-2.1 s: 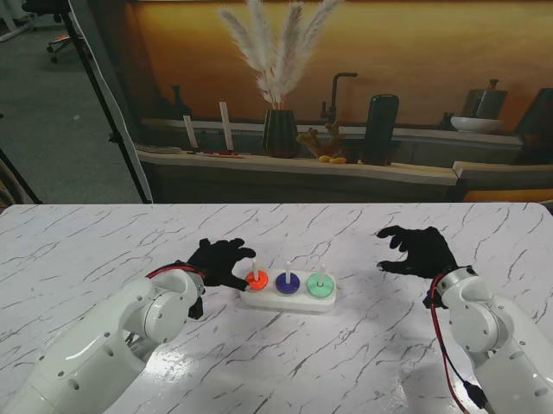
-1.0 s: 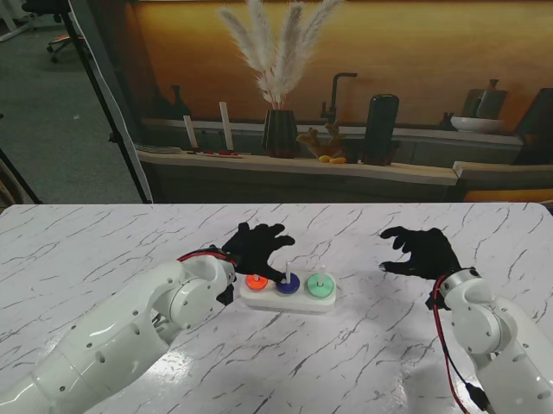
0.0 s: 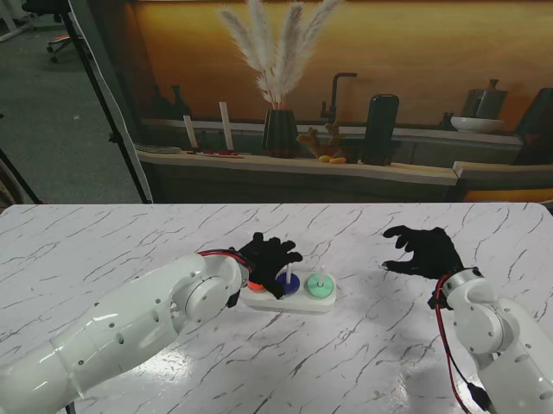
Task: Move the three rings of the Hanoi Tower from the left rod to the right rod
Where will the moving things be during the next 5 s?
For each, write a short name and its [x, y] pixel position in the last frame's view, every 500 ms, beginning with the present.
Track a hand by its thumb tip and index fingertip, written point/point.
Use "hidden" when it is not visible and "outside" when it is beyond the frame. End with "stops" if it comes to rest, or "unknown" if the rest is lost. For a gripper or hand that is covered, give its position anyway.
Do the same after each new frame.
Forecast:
dark blue ring: [288, 283] [288, 284] [288, 283] [289, 283] [289, 282] [290, 283] [292, 279] [293, 271] [294, 264] [295, 259] [299, 255]
left black-gloved robot hand: [281, 296]/[301, 259] [278, 299]/[299, 264] [277, 299]/[299, 266] [278, 295]/[300, 267] [277, 293]/[299, 268] [276, 291]/[298, 270] [278, 286]/[299, 266] [280, 280]/[299, 257] [280, 274]/[298, 250] [282, 270]/[299, 245] [286, 267]/[302, 242]

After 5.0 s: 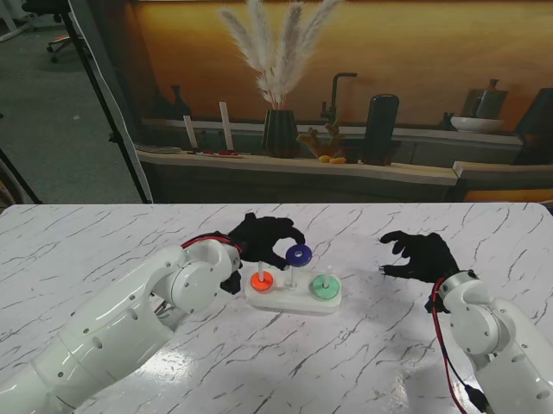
dark blue ring: [299, 255] [310, 257] [322, 260] [327, 263] [329, 266] [330, 266] [328, 266] [328, 267] [328, 268] stops
left black-gloved robot hand: [286, 267]/[302, 241] [297, 268]/[314, 244] [309, 270]/[326, 247] [314, 273]/[331, 250] [315, 276]/[333, 253] [316, 276]/[334, 253] [315, 275]/[333, 253] [314, 277]/[333, 254] [314, 278]/[333, 255] [314, 278]/[334, 250] [313, 283]/[336, 246]
right black-gloved robot hand: [380, 269]/[380, 241] [385, 268]/[386, 240] [390, 268]/[393, 239] [394, 267]/[396, 239] [396, 268]/[397, 239] stops

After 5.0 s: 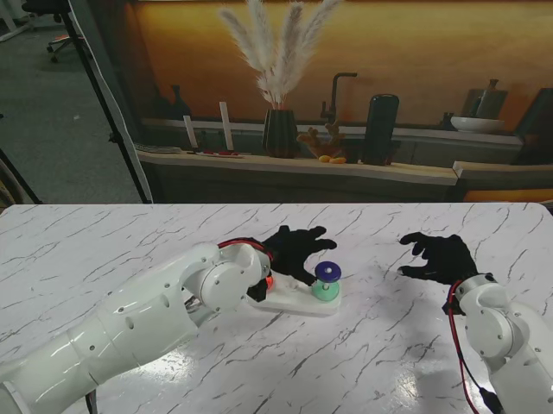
dark blue ring: [327, 272] [326, 285] stops
left black-gloved robot hand: [313, 283]/[336, 246] [311, 289]/[337, 247] [296, 271]/[319, 225] [268, 274]/[283, 227] [256, 284]/[268, 242] [255, 296]/[265, 256] [257, 298]/[265, 262] [259, 296]/[268, 266] [260, 293]/[270, 267] [258, 290]/[269, 264] [257, 284]/[269, 259]

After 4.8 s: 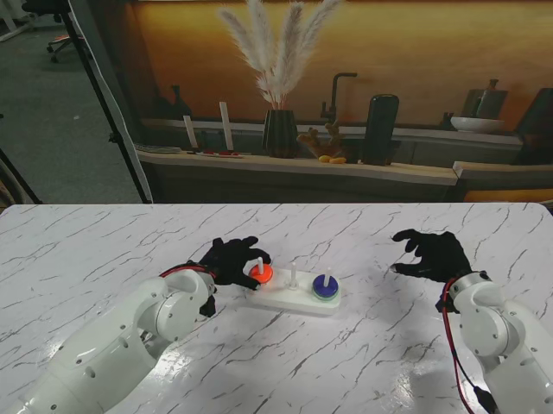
orange ring: [261, 273] [261, 267] [260, 262] [261, 258] [265, 255] [275, 252] [294, 253] [310, 256] [321, 260] [326, 263] [328, 267]
left black-gloved robot hand: [257, 286]/[269, 261] [257, 280]/[269, 255] [257, 276]/[268, 250] [257, 273]/[270, 247] [261, 269]/[273, 244] [271, 267]/[284, 241] [289, 268]/[302, 242] [305, 270]/[319, 245] [317, 273]/[330, 248] [321, 278]/[334, 253] [324, 281]/[337, 256]

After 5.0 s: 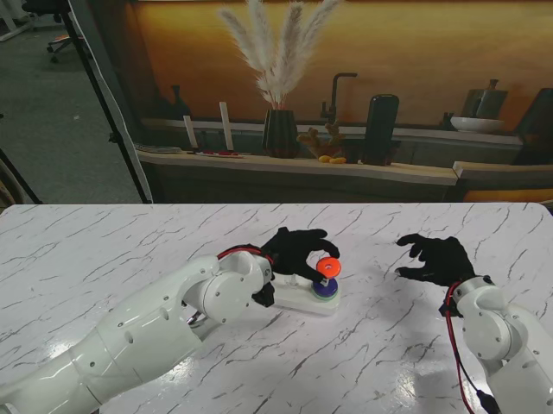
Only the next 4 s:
orange ring: [328, 267] [328, 269] [328, 271] [327, 276] [326, 282] stops
left black-gloved robot hand: [324, 281]/[337, 256] [325, 282]/[336, 258] [324, 284]/[336, 260] [321, 285]/[335, 258] [316, 288]/[332, 256] [298, 271]/[310, 235] [256, 245]/[257, 215] [224, 246]/[219, 219] [203, 253]/[195, 227]
right black-gloved robot hand: [397, 271]/[397, 243] [398, 271]/[398, 244] [399, 272]/[400, 244] [399, 272]/[400, 244] [399, 272]/[400, 244] [399, 270]/[399, 242] [392, 264]/[394, 235] [386, 261]/[387, 231] [381, 260]/[381, 229]

